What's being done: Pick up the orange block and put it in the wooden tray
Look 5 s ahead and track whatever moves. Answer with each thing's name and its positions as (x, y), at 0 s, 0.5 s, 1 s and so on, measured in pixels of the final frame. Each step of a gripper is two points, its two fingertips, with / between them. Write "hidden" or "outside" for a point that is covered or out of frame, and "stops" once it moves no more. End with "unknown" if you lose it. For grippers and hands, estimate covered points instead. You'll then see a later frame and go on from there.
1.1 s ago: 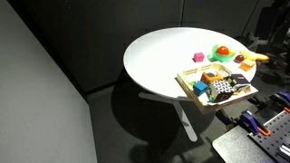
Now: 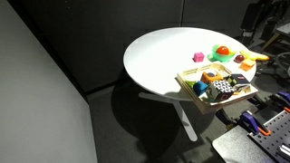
gripper: (267, 38)/(248, 45) (260, 32)/(241, 37) (259, 26)/(240, 28) (262, 25)/(245, 26) (273, 29)/(255, 33) (278, 31)/(260, 35) (278, 31)/(260, 35) (280, 36)/(261, 40) (276, 45)/(259, 49) (266, 49)/(252, 52) (261, 51)/(248, 55)

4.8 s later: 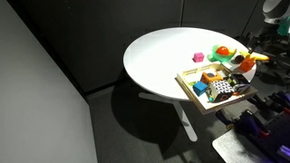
orange block: (247, 65) (247, 65) (247, 65) (247, 65) (247, 65) (248, 59) (242, 56) (235, 57) (228, 58) (219, 68) (212, 70)
gripper: (263, 50)/(250, 53) (258, 55)/(246, 59) (256, 60)/(244, 64) (252, 64)/(244, 67) (252, 62)/(246, 65) (253, 56)/(247, 60) (247, 52)/(240, 56) (239, 54)/(232, 58) (233, 56)/(227, 60) (237, 54)/(225, 63) (243, 53)/(229, 60)

